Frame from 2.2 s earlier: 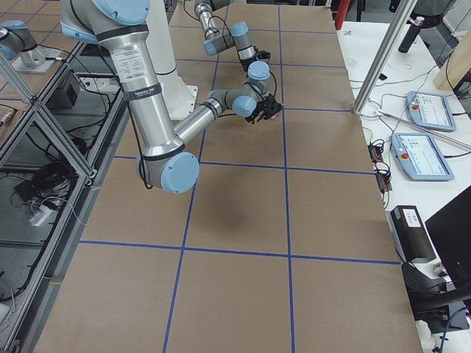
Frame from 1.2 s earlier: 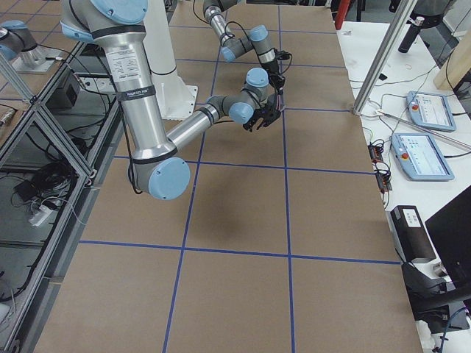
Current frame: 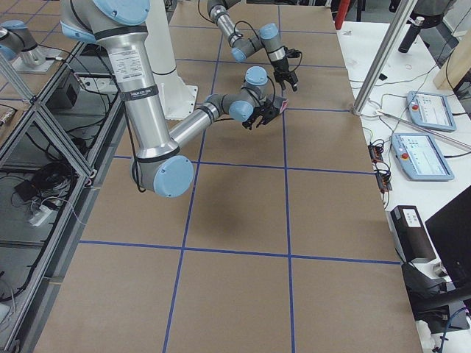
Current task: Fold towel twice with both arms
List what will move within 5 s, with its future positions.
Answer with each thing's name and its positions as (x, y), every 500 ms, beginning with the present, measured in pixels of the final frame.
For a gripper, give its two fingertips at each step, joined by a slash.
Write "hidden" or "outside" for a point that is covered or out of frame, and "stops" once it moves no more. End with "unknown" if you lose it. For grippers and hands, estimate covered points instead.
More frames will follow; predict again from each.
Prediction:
robot's left gripper: (284, 90)/(294, 91) (270, 76)/(280, 77) (261, 65)/(270, 66) stops
robot's right gripper: (264, 117)/(251, 128) (270, 110)/(258, 121) (277, 103)/(272, 114) (281, 103)/(281, 113) (282, 107)/(282, 112) (280, 109)/(281, 115) (279, 110)/(280, 116) (279, 113)/(279, 113) (279, 111)/(279, 111) (277, 111)/(277, 111) (275, 111)/(275, 111)

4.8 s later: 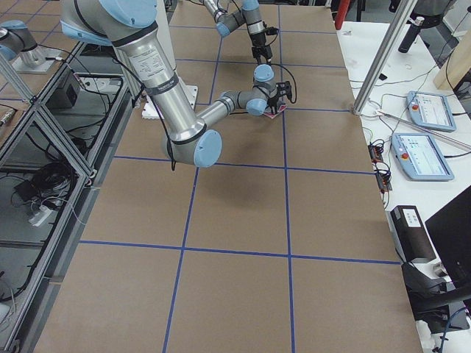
robot's left gripper: (260, 66)/(269, 67) (261, 67)/(269, 68) (265, 73)/(274, 73) (274, 82)/(283, 81) (273, 97)/(282, 95) (274, 102)/(282, 101) (274, 103)/(282, 103) (274, 102)/(282, 101) (267, 106)/(275, 106) (266, 106)/(274, 105) (264, 98)/(272, 97)
robot's right gripper: (275, 111)/(275, 111) (275, 112)/(275, 112) (276, 110)/(276, 115) (278, 111)/(280, 126) (280, 126)/(283, 143) (280, 132)/(283, 149) stops

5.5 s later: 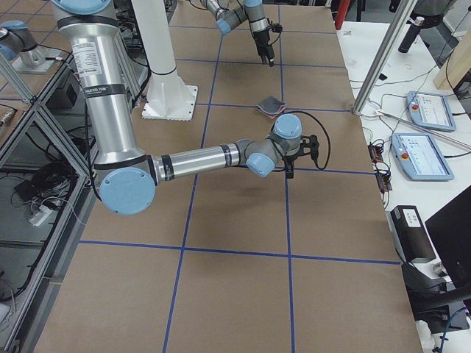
robot's left gripper: (265, 65)/(272, 67) (269, 29)/(269, 38) (266, 8)/(263, 16) (255, 1)/(253, 8) outside/(252, 5) outside/(252, 4) outside/(257, 1) stops
robot's right gripper: (288, 154)/(289, 174) (285, 186)/(288, 208) (283, 207)/(288, 231) (280, 214)/(284, 237) (275, 218)/(279, 242) (275, 217)/(279, 242) (277, 207)/(281, 231) (272, 205)/(276, 228) stops

